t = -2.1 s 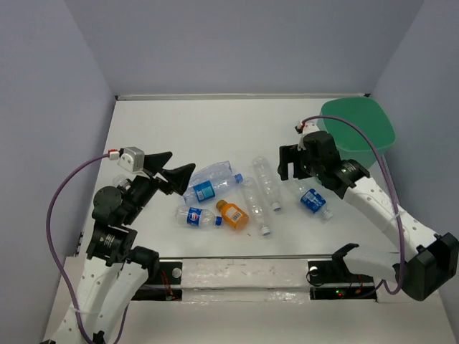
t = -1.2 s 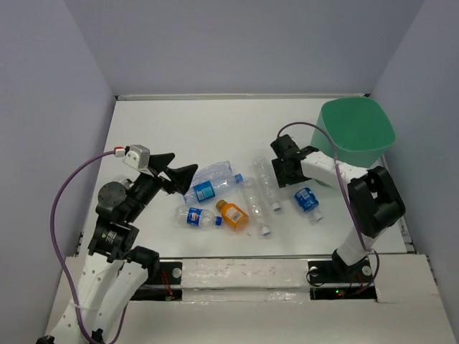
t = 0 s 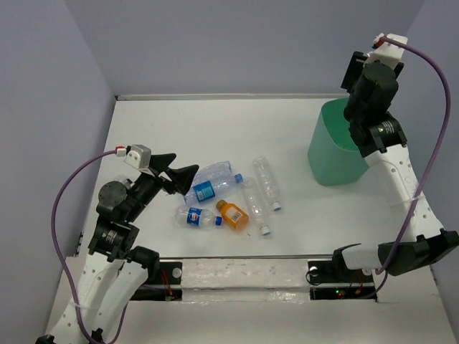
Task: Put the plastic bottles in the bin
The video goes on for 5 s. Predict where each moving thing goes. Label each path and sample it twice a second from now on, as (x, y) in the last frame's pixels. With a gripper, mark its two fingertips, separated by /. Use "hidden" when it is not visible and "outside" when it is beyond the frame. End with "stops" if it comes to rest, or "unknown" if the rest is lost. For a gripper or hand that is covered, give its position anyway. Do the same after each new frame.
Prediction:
clear bottle with white cap: (267, 183) (267, 183) (267, 183) (267, 183) (277, 174) (318, 136) (356, 120) hidden (351, 139) (351, 139) hidden
clear bottle with white cap: (255, 206) (255, 206) (255, 206) (255, 206) (255, 206) (255, 206) (255, 206) (255, 206) (257, 205) (277, 177) (325, 112)
robot's left gripper: (176, 154)/(198, 164) (177, 154)/(199, 164) (180, 156)/(202, 162) (180, 156)/(202, 162) (180, 156)/(202, 163) (179, 156)/(201, 163) (180, 156)/(202, 163) (181, 157)/(203, 162) (178, 158)/(200, 162) (176, 158)/(199, 161) (178, 170)/(198, 166)
robot's right gripper: (359, 68)/(381, 73) (345, 98)/(373, 106) (261, 154)/(279, 149) (256, 172)/(272, 166) (265, 161)/(277, 157) (374, 56)/(392, 64) (361, 89)/(386, 100) (252, 159)/(273, 154) (242, 194)/(260, 188) (255, 181)/(268, 177) (358, 65)/(379, 72)

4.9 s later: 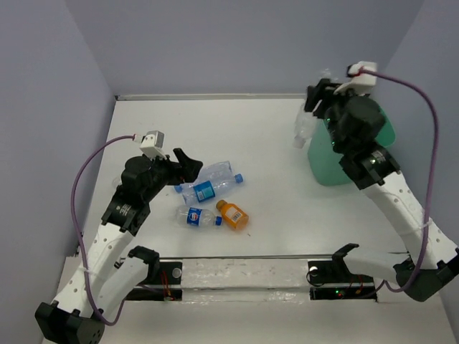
clear bottle with white cap: (313, 109) (358, 118) (328, 133) (328, 133) (328, 133) (327, 133) (327, 133) (327, 133) (339, 132) (339, 132) hidden
orange bottle: (233, 215) (233, 215) (233, 215) (233, 215) (233, 213) (247, 195) (348, 93) (337, 135) (339, 150) stops
small Pepsi bottle with blue cap: (198, 217) (198, 217) (198, 217) (198, 217) (197, 220) (195, 221) (194, 220) (203, 183) (274, 115) (330, 96) (350, 140)
robot's left gripper: (180, 164)/(201, 163) (176, 196)/(194, 187) (181, 220)/(203, 211) (177, 226)/(199, 213) (182, 224)/(201, 211) (183, 226)/(203, 213) (189, 219)/(201, 211) (200, 181)/(213, 175) (266, 112)/(281, 108) (321, 90)/(337, 88) (337, 100)/(362, 103)
robot's right gripper: (310, 86)/(329, 88) (367, 94)/(387, 102) (300, 95)/(327, 97) (229, 198)/(246, 186) (225, 216)/(242, 205) (238, 208)/(250, 200) (334, 95)/(354, 99) (343, 108)/(371, 118) (361, 105)/(387, 111) (365, 117)/(390, 116) (363, 120)/(387, 118)

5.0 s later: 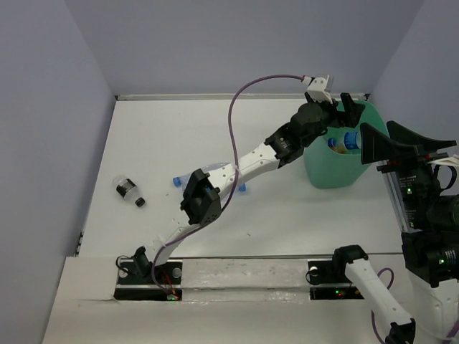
large bottle with light-blue label: (213, 189) (213, 189) (213, 189) (213, 190) (214, 193) (243, 162) (327, 97) (347, 125) (348, 140) stops
robot's left gripper: (337, 100)/(362, 103) (231, 63)/(259, 61) (171, 147)/(198, 145) (131, 153)/(157, 144) (130, 154)/(156, 144) (130, 153)/(156, 144) (158, 149)/(185, 148) (176, 158)/(201, 160) (187, 158)/(210, 164) (199, 165)/(219, 176) (209, 171)/(212, 173)
robot's right gripper: (363, 120)/(387, 118) (294, 131)/(307, 123) (213, 181)/(226, 166) (195, 196)/(203, 175) (195, 211)/(200, 194) (203, 172)/(213, 157) (355, 65)/(376, 71) (352, 98)/(374, 112) (330, 110)/(349, 115) (309, 141)/(325, 136) (302, 149)/(317, 143)

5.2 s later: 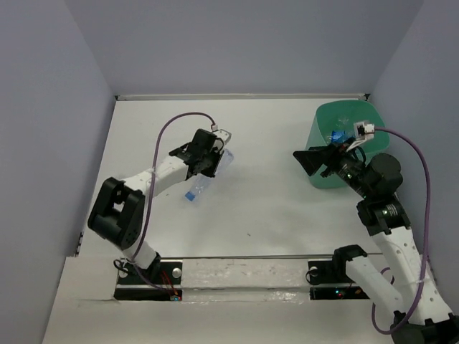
unlabelled clear bottle with blue cap: (211, 174) (240, 169) (246, 170) (314, 105) (356, 106) (334, 117) (330, 128) stops
small bottle with black label and cap: hidden (128, 190) (128, 190) (128, 190) hidden hidden (128, 190) (128, 190) (129, 189) (162, 173) (210, 164)
robot's left gripper: (211, 169)/(215, 171) (242, 164)/(245, 167) (248, 165)/(255, 183) (217, 142)/(234, 162) (198, 139)/(221, 151) (181, 138)/(207, 144) (163, 144)/(190, 141) (108, 185)/(129, 169) (119, 191)/(137, 177) (146, 164)/(160, 156) (212, 153)/(222, 149)
robot's right gripper: (293, 152)/(307, 148) (249, 167)/(262, 161) (252, 152)/(258, 149) (341, 83)/(354, 86) (365, 87)/(379, 91) (329, 101)/(358, 104) (307, 98)/(337, 99) (253, 157)/(273, 148) (256, 161)/(273, 150) (250, 163)/(268, 153) (234, 169)/(249, 163)

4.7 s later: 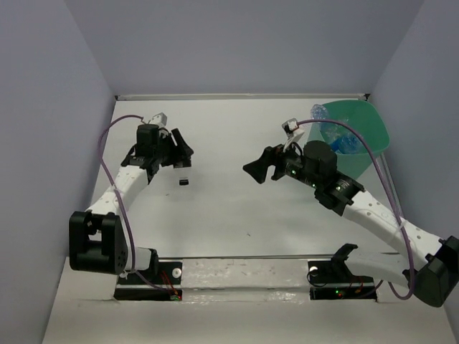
unlabelled clear bottle with blue cap: (330, 128) (330, 128) (330, 128) (330, 128) (330, 128) (330, 128) (330, 128) (330, 128) (335, 128) (342, 125) (343, 127)
small bottle with black label and cap: (181, 164) (222, 163) (234, 160) (246, 150) (340, 105) (367, 105) hidden hidden hidden hidden hidden
robot's left gripper: (178, 156)/(192, 151) (224, 148)/(233, 144) (235, 146)/(242, 144) (224, 148)/(238, 145) (177, 135)/(200, 138) (181, 150)/(205, 155) stops
robot's right gripper: (243, 167)/(259, 158) (228, 171)/(243, 164) (225, 165)/(240, 159) (237, 156)/(246, 153) (338, 92)/(351, 96) (373, 110)/(386, 115) (359, 117)/(385, 128) (321, 107)/(348, 107) (326, 109)/(339, 110) (346, 104)/(360, 109) (356, 112)/(377, 126)

